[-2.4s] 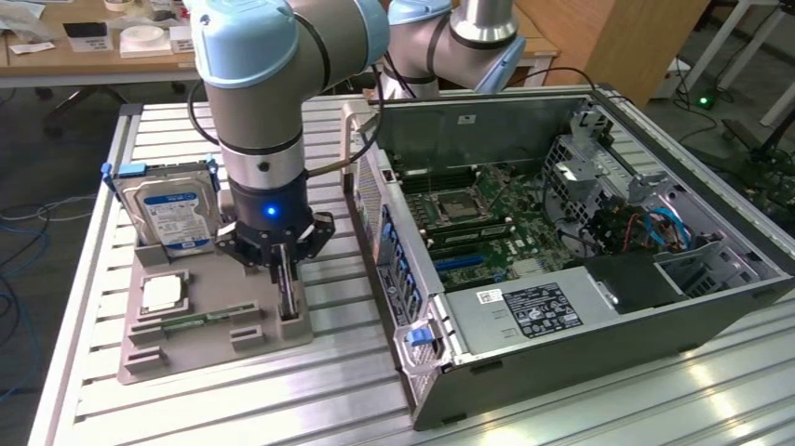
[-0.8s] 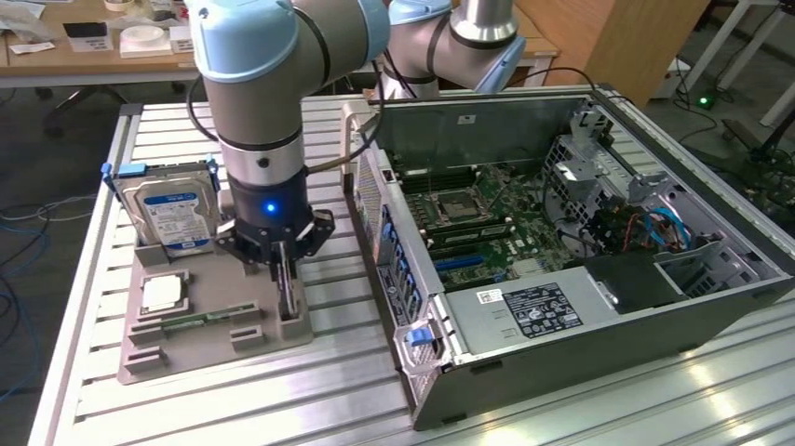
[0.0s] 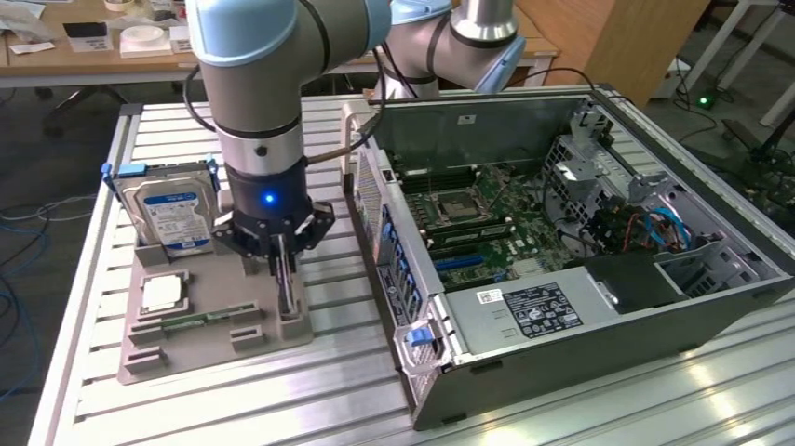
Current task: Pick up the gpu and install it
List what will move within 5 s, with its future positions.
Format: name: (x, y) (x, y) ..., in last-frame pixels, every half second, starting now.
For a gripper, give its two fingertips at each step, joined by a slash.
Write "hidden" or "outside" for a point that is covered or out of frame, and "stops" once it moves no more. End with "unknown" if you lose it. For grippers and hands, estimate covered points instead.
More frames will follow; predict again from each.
graphics card: (284, 274) (283, 268) (282, 264) (281, 260) (280, 257) (280, 254) (279, 252) (279, 249) (279, 246) stops
gripper: (290, 268)/(275, 270) (289, 264)/(274, 266) (289, 260)/(273, 262) (288, 256)/(272, 258) (288, 253)/(272, 255) (287, 250)/(271, 252) (287, 248)/(271, 250) (287, 245)/(271, 247) (286, 243)/(270, 245) stops

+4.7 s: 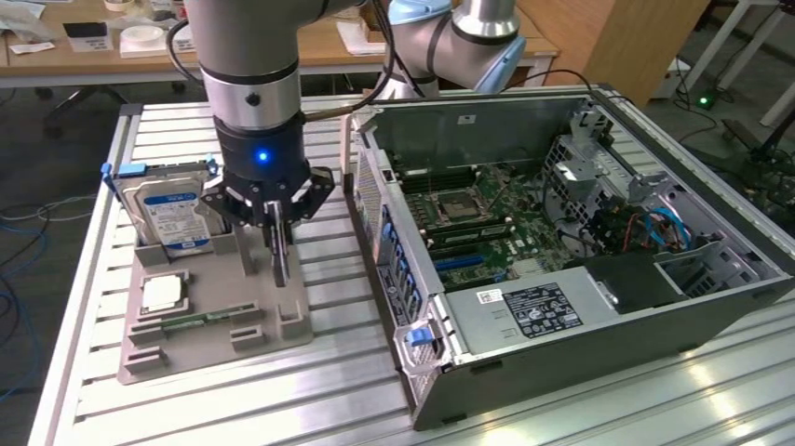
graphics card: (278, 243) (278, 241) (278, 238) (277, 235) (276, 232) (276, 230) (276, 228) (275, 226) (275, 223) stops
gripper: (286, 240)/(270, 241) (286, 238)/(270, 240) (285, 236)/(269, 237) (285, 233)/(269, 235) (285, 230)/(268, 232) (284, 228)/(268, 229) (284, 226)/(268, 228) (284, 225)/(267, 226) stops

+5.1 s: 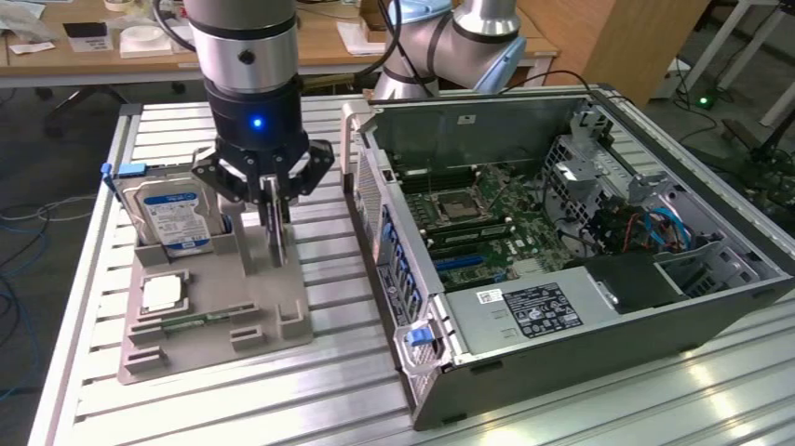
graphics card: (273, 219) (273, 217) (273, 214) (272, 211) (272, 208) (272, 206) (272, 204) (271, 201) (271, 198) stops
gripper: (283, 218)/(266, 220) (283, 215)/(266, 217) (282, 213)/(265, 215) (282, 210)/(265, 212) (282, 208)/(265, 209) (282, 206)/(264, 208) (281, 204)/(264, 206) (281, 201)/(263, 203) (280, 197)/(263, 199) (280, 194)/(262, 196) (280, 191)/(262, 193)

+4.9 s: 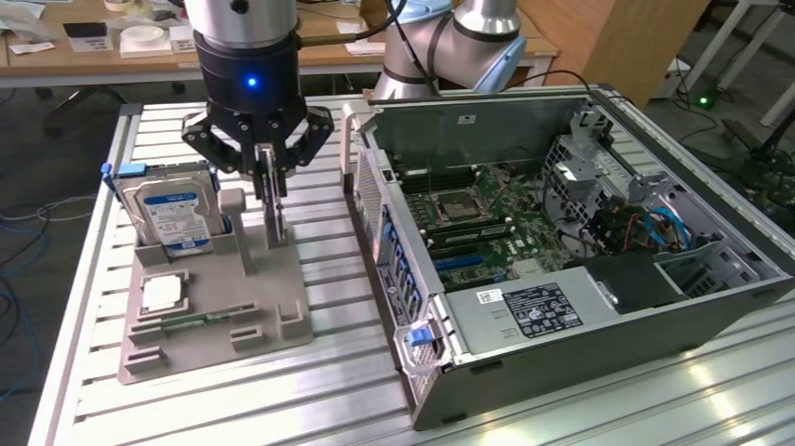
graphics card: (270, 192) (270, 191) (270, 190) (269, 186) (268, 182) (267, 178) (267, 174) (267, 171) (266, 168) (265, 163) (265, 156)
gripper: (280, 191)/(262, 193) (280, 192)/(262, 194) (280, 194)/(262, 195) (279, 190)/(261, 192) (279, 186)/(260, 188) (278, 182)/(260, 184) (278, 178)/(259, 180) (278, 175)/(259, 177) (277, 173)/(258, 175) (277, 170)/(258, 171) (276, 163)/(257, 165)

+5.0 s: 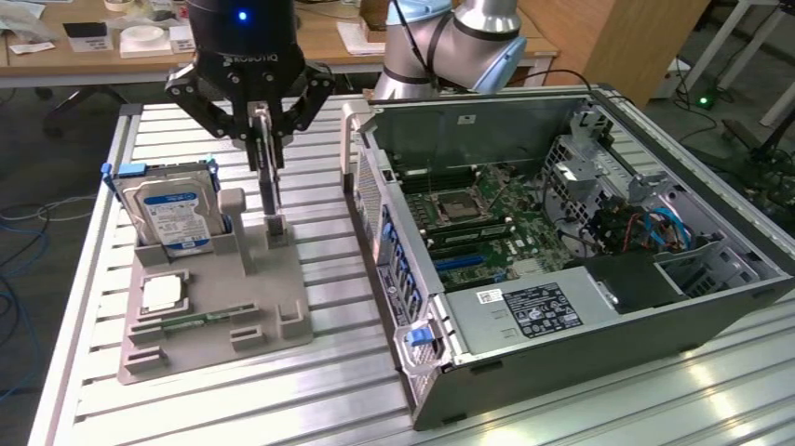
graphics card: (265, 156) (263, 149) (262, 142) (261, 136) (261, 130) (259, 124) (258, 119) (260, 119) (263, 119) (268, 118) (273, 118)
gripper: (276, 163)/(257, 165) (275, 157)/(255, 159) (275, 153)/(255, 155) (274, 148)/(254, 149) (273, 142)/(253, 143) (273, 137)/(252, 138) (272, 133)/(251, 134) (273, 133)/(252, 134) (275, 132)/(254, 134) (279, 132)/(258, 133) (284, 132)/(264, 133)

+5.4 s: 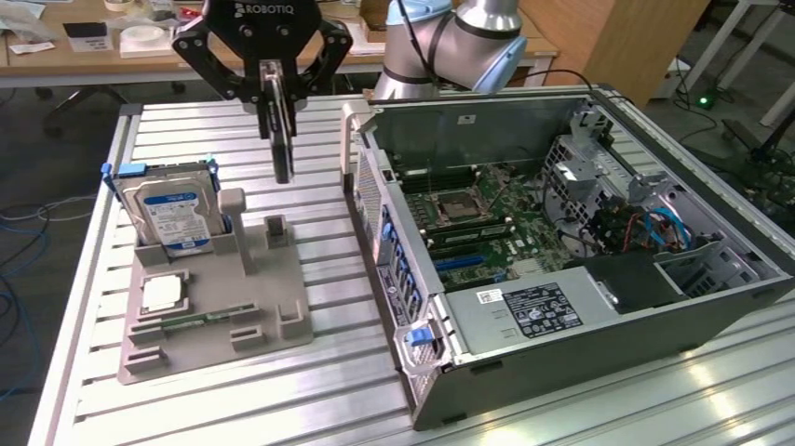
graphics card: (277, 118) (281, 118) (286, 117) (292, 117) (295, 116) (297, 116) (300, 116) (303, 116) (306, 116) stops
gripper: (288, 131)/(267, 133) (291, 131)/(271, 133) (296, 131)/(276, 132) (301, 130)/(280, 132) (303, 130)/(283, 132) (305, 130)/(285, 131) (308, 130)/(288, 131) (310, 130)/(290, 131) (313, 130)/(293, 131) stops

